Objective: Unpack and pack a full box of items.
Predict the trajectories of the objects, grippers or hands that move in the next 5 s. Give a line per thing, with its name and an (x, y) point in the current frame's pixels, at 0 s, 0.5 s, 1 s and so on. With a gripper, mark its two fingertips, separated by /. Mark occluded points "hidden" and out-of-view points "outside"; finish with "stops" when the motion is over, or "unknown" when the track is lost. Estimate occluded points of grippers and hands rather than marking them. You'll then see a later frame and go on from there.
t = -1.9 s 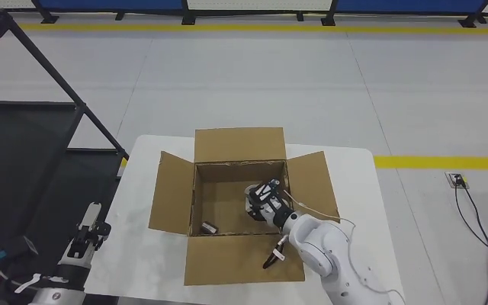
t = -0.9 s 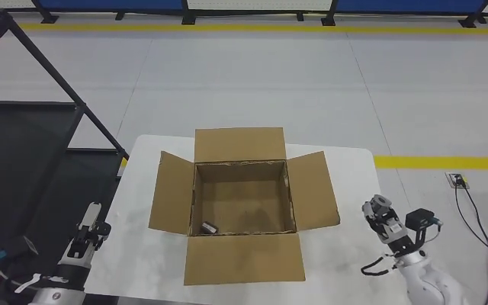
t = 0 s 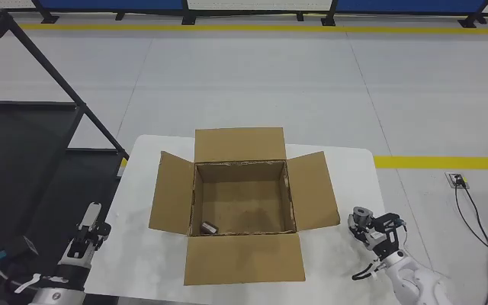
flanged silver metal part: (361, 217) (356, 213) (351, 209) (346, 205) (346, 205) (346, 205) hidden hidden hidden hidden hidden
robot's right gripper: (346, 214)/(358, 209) (345, 215)/(358, 210) (339, 224)/(366, 214) (343, 224)/(371, 213) (356, 214)/(390, 202) (357, 213)/(389, 200) (314, 208)/(351, 161) (283, 195)/(316, 149) (276, 197)/(308, 150) (247, 185)/(267, 137) (243, 182)/(261, 135)

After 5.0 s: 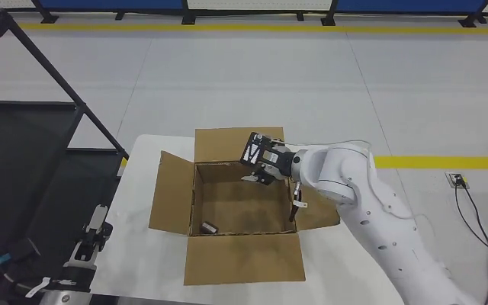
open cardboard box: (242, 203) (242, 203) (242, 203) (242, 203) (242, 203) (242, 203) (240, 206) (237, 211) (234, 213) stops
smooth steel cylinder: (209, 228) (209, 228) (209, 228) (209, 228) (209, 228) (209, 228) (209, 233) (208, 241) (207, 243) (205, 244) (203, 244)
robot's left gripper: (99, 224)/(102, 206) (99, 224)/(102, 206) (100, 231)/(118, 216) (105, 232)/(131, 223) (103, 231)/(128, 221) (94, 231)/(114, 219) stops
robot's right gripper: (243, 182)/(261, 135) (243, 182)/(261, 135) (227, 192)/(244, 148) (216, 193)/(239, 160) (207, 210)/(230, 175) (205, 232)/(227, 197) (207, 241)/(228, 205) (205, 257)/(223, 219) (204, 254)/(224, 218) (204, 251)/(222, 215) (206, 256)/(222, 219)

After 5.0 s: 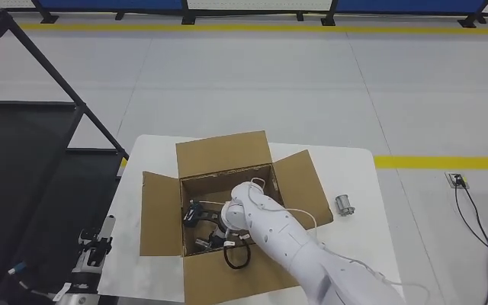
robot's right gripper: (206, 256)/(222, 219) (205, 257)/(218, 226) (210, 248)/(213, 239) (214, 233)/(214, 233) (213, 242)/(219, 225) (216, 247)/(220, 228) (209, 252)/(213, 232) (204, 256)/(212, 218) (202, 265)/(210, 224) (203, 253)/(207, 237) (211, 232)/(213, 226)

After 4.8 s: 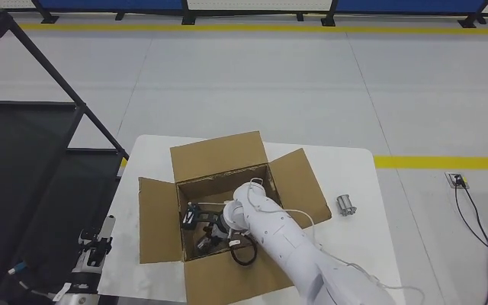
smooth steel cylinder: (203, 242) (202, 239) (201, 236) (201, 235) (199, 234) (200, 227) (209, 217) (213, 216) (218, 216) stops
robot's right gripper: (206, 243)/(209, 232) (210, 235)/(214, 223) (202, 245)/(209, 218) (196, 256)/(205, 215) (192, 252)/(205, 215) (197, 233)/(203, 220) (205, 222)/(212, 210) (213, 221)/(218, 209) (214, 227)/(225, 201) (211, 232)/(226, 199) (211, 231)/(229, 201)

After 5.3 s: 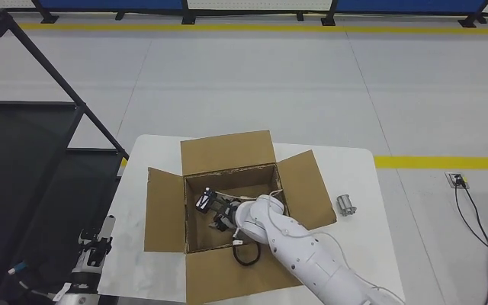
smooth steel cylinder: (220, 217) (218, 217) (217, 216) (222, 213) (234, 208) (251, 204) (273, 202) (299, 207) (303, 209) (300, 210) (300, 213)
robot's left gripper: (93, 230)/(112, 217) (93, 230)/(112, 217) (93, 230)/(112, 217) (93, 230)/(112, 217) (94, 231)/(116, 223) (105, 256)/(142, 271) (128, 255)/(167, 275) (182, 253)/(182, 253) (192, 265)/(192, 265) (207, 253)/(207, 254) (192, 241)/(192, 242)
robot's right gripper: (209, 229)/(228, 197) (212, 223)/(224, 204) (211, 217)/(219, 204) (211, 210)/(223, 197) (212, 214)/(224, 200) (239, 213)/(254, 198) (259, 206)/(275, 192) (293, 213)/(310, 200) (294, 214)/(311, 201) (290, 216)/(308, 203) (292, 218)/(309, 205)

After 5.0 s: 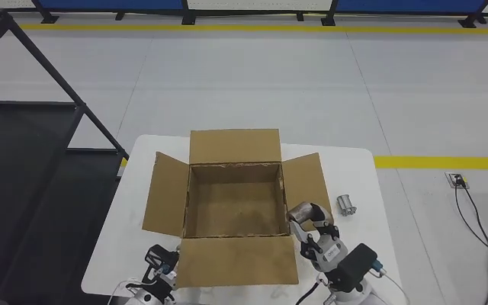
smooth steel cylinder: (300, 213) (322, 220) (343, 228) (353, 232) (349, 231) (348, 226) (348, 224) (348, 225) (348, 228) stops
robot's left gripper: (192, 241)/(192, 242) (180, 232)/(180, 232) (148, 239)/(148, 240) (114, 240)/(137, 248) (97, 242)/(148, 259) stops
robot's right gripper: (292, 218)/(309, 205) (290, 219)/(307, 207) (345, 220)/(365, 215) (346, 230)/(364, 227) (340, 229)/(355, 227) (340, 221)/(355, 220) (337, 219)/(362, 219) (337, 220)/(363, 219) (344, 224)/(371, 224) (343, 240)/(370, 238) (345, 231)/(368, 231)

